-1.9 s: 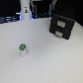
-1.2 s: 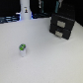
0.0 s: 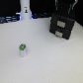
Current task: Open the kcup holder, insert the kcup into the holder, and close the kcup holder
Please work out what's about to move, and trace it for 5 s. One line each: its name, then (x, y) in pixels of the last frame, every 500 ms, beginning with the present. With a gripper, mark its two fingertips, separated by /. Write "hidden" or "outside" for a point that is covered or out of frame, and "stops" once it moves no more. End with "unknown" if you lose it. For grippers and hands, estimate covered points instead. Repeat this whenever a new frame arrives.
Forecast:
black K-cup holder drawer with silver handle: (62, 23) (62, 23) (62, 23) (62, 23) (62, 23) (62, 23) (62, 23) (62, 23) (62, 25) (61, 27) (61, 29)
robot gripper: (57, 10)/(69, 13) (58, 14)/(69, 17) (58, 17)/(69, 21) (58, 21)/(67, 25) (58, 23)/(67, 27) (58, 25)/(66, 28) (57, 24)/(65, 27) (57, 25)/(65, 28) (56, 28)/(65, 31) (55, 32)/(64, 35) (53, 36)/(63, 39)

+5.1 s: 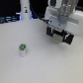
robot gripper: (53, 37)/(63, 40) (52, 39)/(62, 42) (51, 39)/(63, 45) (49, 37)/(62, 45) (46, 33)/(58, 44) (43, 31)/(50, 46) (39, 33)/(43, 48) (33, 34)/(34, 50) (26, 37)/(26, 53) (21, 42)/(20, 58) (21, 44)/(20, 59)

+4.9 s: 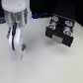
white K-cup with green lid: (23, 50) (23, 50) (23, 50) (23, 50) (23, 50) (24, 48) (27, 41) (33, 28) (41, 19) (47, 14) (53, 13)
robot gripper: (21, 44)/(20, 60) (22, 43)/(21, 57) (23, 44)/(22, 58) (23, 46)/(22, 57) (23, 47)/(23, 53) (24, 46)/(23, 51) (27, 38)/(27, 44) (32, 26)/(34, 31) (39, 16)/(43, 21) (45, 12)/(51, 15) (50, 11)/(56, 13)

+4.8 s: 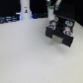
white K-cup with green lid: (51, 13) (55, 13) (59, 13) (59, 16) (58, 19) (60, 20) (62, 20) (61, 23) (60, 25) (60, 26) (60, 26)
robot gripper: (49, 10)/(55, 13) (52, 11)/(58, 13) (56, 11)/(62, 14) (56, 14)/(62, 16) (56, 16)/(62, 19) (58, 17)/(64, 20) (59, 18)/(65, 20) (58, 20)/(64, 23) (58, 23)/(64, 25) (57, 22)/(65, 25) (56, 20)/(67, 23)

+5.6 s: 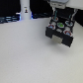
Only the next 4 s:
black K-cup holder drawer with silver handle: (60, 31) (60, 31) (60, 31) (60, 31) (60, 30) (61, 28) (61, 26) (62, 25) (62, 23)
robot gripper: (55, 18)/(69, 22) (51, 24)/(66, 28) (49, 32)/(64, 38) (48, 38)/(62, 44) (50, 38)/(63, 42) (52, 37)/(64, 39) (55, 35)/(66, 35) (57, 32)/(67, 31) (60, 30)/(68, 27)

